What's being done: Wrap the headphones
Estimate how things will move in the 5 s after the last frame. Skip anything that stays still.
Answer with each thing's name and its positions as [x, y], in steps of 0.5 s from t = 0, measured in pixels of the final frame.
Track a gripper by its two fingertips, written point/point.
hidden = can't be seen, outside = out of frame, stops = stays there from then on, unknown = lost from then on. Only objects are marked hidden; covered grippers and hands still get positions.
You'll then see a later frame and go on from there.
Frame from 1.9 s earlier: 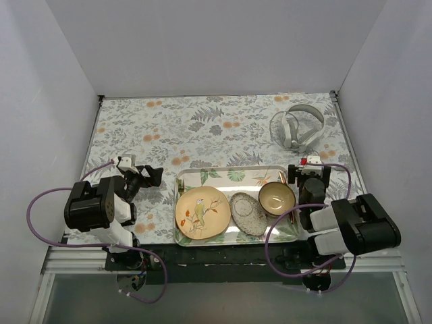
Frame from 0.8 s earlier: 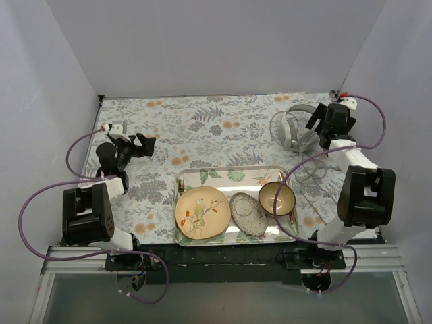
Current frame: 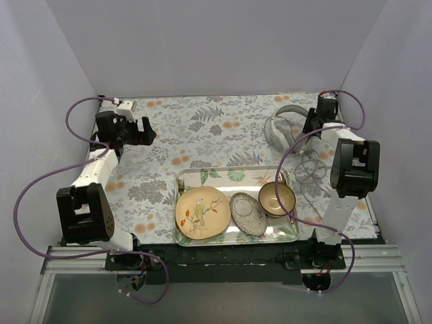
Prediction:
white headphones with cable: [292, 130] [216, 116] [209, 135] [203, 138] [188, 122] [179, 74] [177, 64] [181, 84] [189, 111] [207, 137] [217, 130]
robot's left gripper: [138, 131]/[157, 134] [170, 107]/[190, 117] [174, 118]/[191, 129] [177, 123]/[178, 124] [166, 122]/[168, 122] [148, 68]/[150, 68] [145, 55]/[147, 55] [141, 61]/[143, 61] [169, 100]/[171, 100] [187, 117]/[189, 118] [204, 122]/[206, 123]
robot's right gripper: [305, 130]/[312, 131] [228, 104]/[235, 100] [212, 123]/[218, 119] [209, 126]/[215, 121] [215, 114]/[233, 95] [233, 140]/[245, 119] [227, 146]/[236, 129] [242, 145]/[242, 145] [233, 126]/[233, 126] [240, 99]/[240, 99] [252, 94]/[252, 94]

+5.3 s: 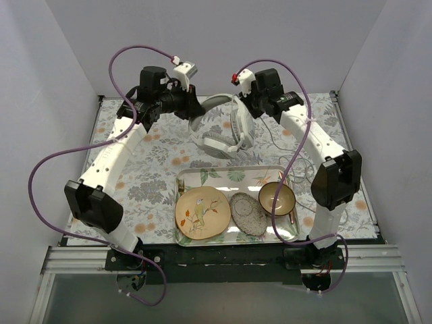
white headphones with cable: [223, 127] [220, 77] [178, 51] [135, 26] [131, 45] [159, 91] [187, 118] [196, 115] [194, 117] [193, 110] [193, 107]
robot's left gripper: [204, 111]/[206, 112] [192, 59]/[194, 59] [155, 33]/[157, 33] [111, 37]/[112, 36] [97, 56]/[99, 55] [137, 95]/[139, 95] [169, 104]/[171, 105] [174, 101]/[176, 102] [175, 109]/[177, 110] [171, 102]/[173, 102] [172, 99]/[173, 99]
robot's right gripper: [248, 109]/[248, 109] [226, 122]/[233, 115] [226, 138]/[230, 135] [200, 153]/[200, 153] [181, 170]/[181, 170] [183, 152]/[183, 152] [234, 91]/[234, 91] [245, 95]/[245, 95] [266, 99]/[279, 91] [245, 135]/[261, 117] [221, 132]/[230, 121]

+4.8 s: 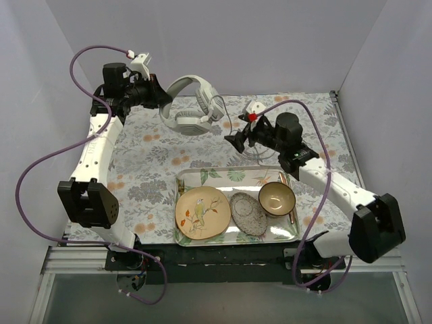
white headphones with cable: [192, 106] [197, 119] [204, 137] [210, 140] [215, 119] [209, 68] [170, 33] [140, 41] [157, 87] [176, 116] [196, 124]
robot's left gripper: [171, 98]/[173, 98] [171, 98]/[173, 99] [189, 123]/[191, 124] [194, 122]/[195, 123] [199, 100]/[200, 101] [185, 60]/[186, 60] [142, 40]/[143, 39] [110, 53]/[111, 52] [115, 79]/[117, 79] [155, 106]/[157, 107] [172, 106]/[174, 107]
robot's right gripper: [225, 136]/[238, 117] [227, 121]/[227, 121] [236, 83]/[236, 83] [232, 101]/[232, 101] [224, 122]/[231, 114] [212, 122]/[218, 116] [198, 142]/[198, 142] [173, 155]/[173, 155] [164, 161]/[164, 161] [214, 126]/[214, 126] [228, 111]/[228, 111]

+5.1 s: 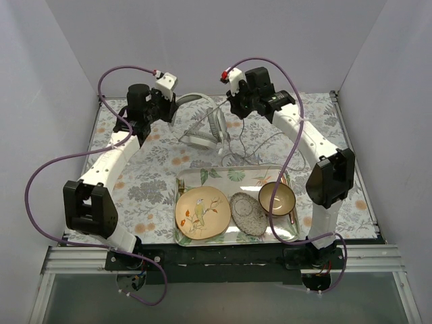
white headphones with cable: [200, 123] [206, 116] [200, 73] [171, 33] [138, 33] [139, 67] [175, 110] [198, 131] [204, 120] [208, 81] [206, 47]
robot's left gripper: [176, 105]/[178, 106] [189, 104]/[190, 105] [178, 53]/[180, 53] [144, 32]/[146, 31] [105, 39]/[106, 37] [104, 71]/[107, 70] [147, 98]/[149, 99] [179, 106]/[181, 108] [185, 108]/[187, 109] [183, 63]/[185, 64] [179, 39]/[180, 39]
robot's right gripper: [232, 110]/[232, 110] [221, 109]/[225, 105] [207, 116]/[212, 111] [205, 135]/[205, 134] [171, 159]/[171, 159] [170, 174]/[170, 174] [210, 111]/[210, 111] [243, 95]/[243, 95] [239, 98]/[241, 97] [212, 113]/[215, 109] [196, 125]/[199, 121]

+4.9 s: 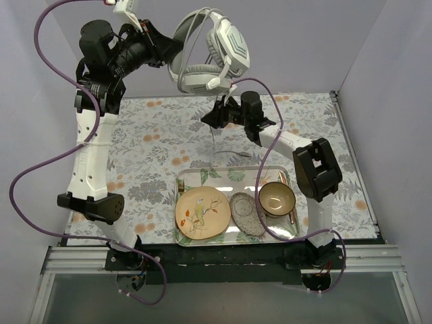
white headphones with cable: [209, 52] [189, 38] [137, 34] [128, 58] [152, 108] [171, 125] [182, 127] [191, 126] [196, 95] [196, 58] [194, 48]
robot's left gripper: [180, 43]/[182, 43] [153, 28]/[155, 27] [111, 46]/[112, 45] [93, 63]/[95, 62] [122, 97]/[124, 97] [151, 100]/[153, 102] [164, 103]/[165, 105] [174, 100]/[176, 101] [175, 72]/[177, 73] [168, 42]/[170, 43] [162, 30]/[164, 30]
robot's right gripper: [200, 119]/[204, 116] [189, 136]/[190, 135] [171, 165]/[171, 165] [157, 185]/[157, 185] [179, 140]/[179, 140] [227, 101]/[228, 101] [237, 91]/[237, 91] [235, 94]/[235, 94] [213, 103]/[217, 98] [192, 113]/[197, 109] [195, 126]/[200, 123]

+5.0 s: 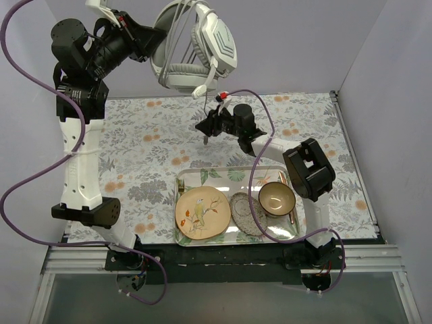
white headphones with cable: [194, 47] [192, 41] [180, 35] [145, 36] [142, 78] [169, 120] [190, 126] [199, 131] [199, 119] [186, 130] [182, 135]
robot's left gripper: [162, 30]/[164, 31] [159, 26]/[161, 26] [151, 23]/[153, 23] [109, 40]/[111, 38] [108, 73]/[111, 73] [147, 98]/[149, 99] [173, 102]/[174, 104] [183, 110]/[185, 111] [176, 118]/[177, 117] [162, 137]/[163, 136] [158, 144]/[159, 143]
robot's right gripper: [195, 126]/[200, 123] [196, 134]/[199, 132] [195, 136]/[195, 136] [160, 173]/[160, 173] [162, 172]/[162, 172] [202, 105]/[202, 105] [242, 90]/[242, 90] [231, 109]/[231, 109] [208, 127]/[208, 127] [196, 134]/[197, 134] [197, 139]/[198, 141]

